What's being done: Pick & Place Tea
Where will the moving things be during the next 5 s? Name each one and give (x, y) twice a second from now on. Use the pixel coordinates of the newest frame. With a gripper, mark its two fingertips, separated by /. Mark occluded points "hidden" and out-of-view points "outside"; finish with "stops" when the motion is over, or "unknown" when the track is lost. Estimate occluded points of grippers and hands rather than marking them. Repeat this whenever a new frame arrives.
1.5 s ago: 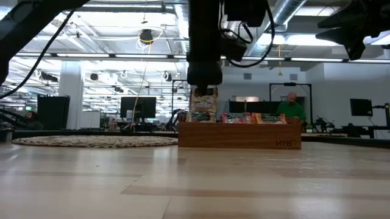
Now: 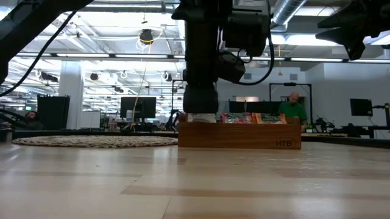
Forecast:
robot's left gripper: (199, 105)/(199, 105) (198, 110)/(198, 110) (197, 112)/(197, 112) (196, 108)/(196, 116) (200, 85)/(202, 92) (195, 86)/(199, 91) (200, 57)/(204, 57) outside (142, 14)/(145, 2) (121, 34)/(120, 21) (109, 44)/(108, 31)
robot's right gripper: (318, 28)/(316, 37) (317, 27)/(316, 37) (317, 27)/(316, 37) (317, 27)/(316, 37) (317, 27)/(316, 37) (317, 27)/(316, 37) (317, 28)/(316, 37) (318, 26)/(316, 35) (340, 6)/(331, 19) outside outside

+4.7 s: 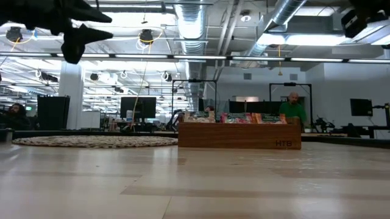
robot's left gripper: (115, 35)/(114, 21) (108, 49)/(106, 36) (105, 68)/(104, 57) (105, 74)/(105, 64) stops
robot's right gripper: outside outside (363, 5)/(346, 19) (358, 36)/(342, 47) stops

